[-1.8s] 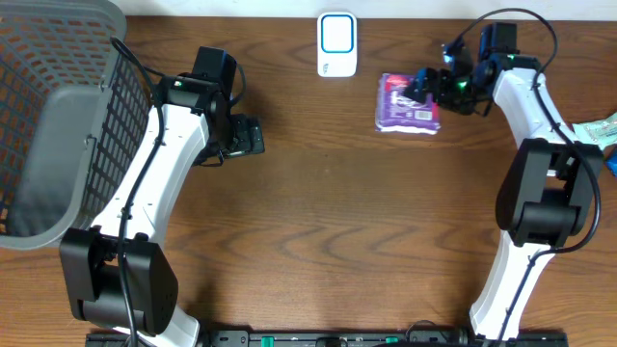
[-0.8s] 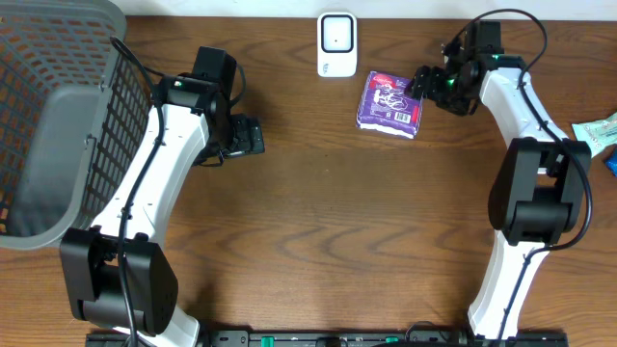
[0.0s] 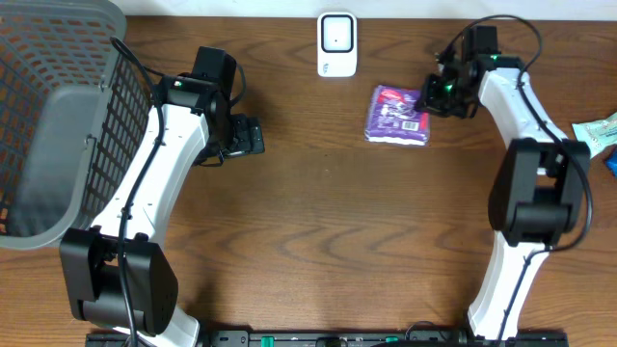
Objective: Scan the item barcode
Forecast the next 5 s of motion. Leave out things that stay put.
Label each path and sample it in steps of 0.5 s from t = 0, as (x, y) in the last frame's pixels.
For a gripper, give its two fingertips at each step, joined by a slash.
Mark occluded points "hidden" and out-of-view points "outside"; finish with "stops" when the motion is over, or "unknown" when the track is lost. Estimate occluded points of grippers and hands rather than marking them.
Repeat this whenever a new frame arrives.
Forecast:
purple and pink packet: (397, 116) (423, 120) (427, 119) (388, 136) (386, 137) (386, 137) (384, 138) (375, 123) (348, 69) (342, 27) (421, 29)
right gripper: (415, 105)/(418, 108) (412, 117)/(420, 116) (394, 130)/(406, 121) (350, 133)/(385, 116) (401, 102)/(411, 105) (395, 118)/(405, 124) (395, 138)/(400, 141) (385, 127)/(390, 130) (358, 76)/(362, 82) (352, 37)/(354, 45) (428, 39)/(431, 46)

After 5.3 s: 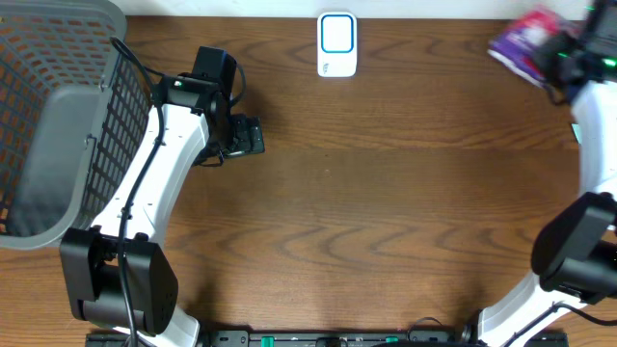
purple and pink packet: (530, 45) (577, 78) (574, 97) (578, 103) stops
right gripper: (533, 54)/(536, 60) (578, 81)/(581, 86) (581, 90)/(585, 97) (583, 84)/(596, 107) (500, 117)/(532, 147) (450, 183)/(473, 195) (437, 194)/(455, 200) (431, 190)/(446, 196) (421, 205)/(448, 214) (416, 208)/(463, 200) (419, 205)/(476, 185)

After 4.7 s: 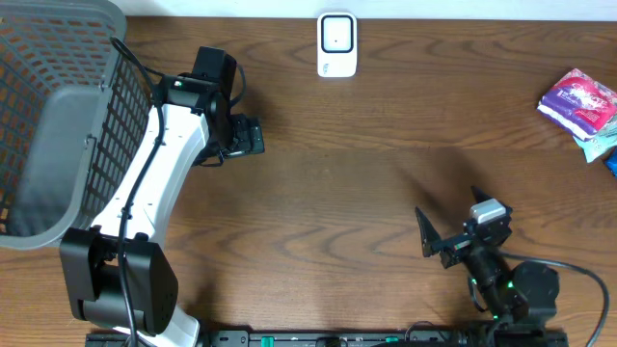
left gripper: (197, 145)/(256, 137) (197, 145)/(256, 137) (197, 145)/(256, 137) (197, 145)/(256, 137) (197, 145)/(256, 137) (197, 145)/(256, 137) (197, 145)/(256, 137) (197, 145)/(256, 137) (197, 145)/(256, 137) (192, 149)/(254, 141) (182, 178)/(248, 172)
right gripper: (416, 206)/(472, 186) (421, 203)/(479, 185) (430, 202)/(487, 189) (440, 200)/(497, 190) (445, 198)/(502, 192) stops

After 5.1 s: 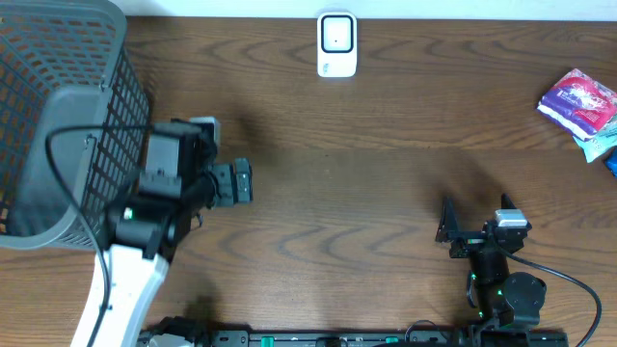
left gripper: (179, 185)/(247, 179) (176, 193)/(248, 194) (177, 196)/(239, 202) (164, 190)/(221, 194) (152, 184)/(209, 185) (144, 189)/(201, 185) (147, 199)/(201, 191) stops

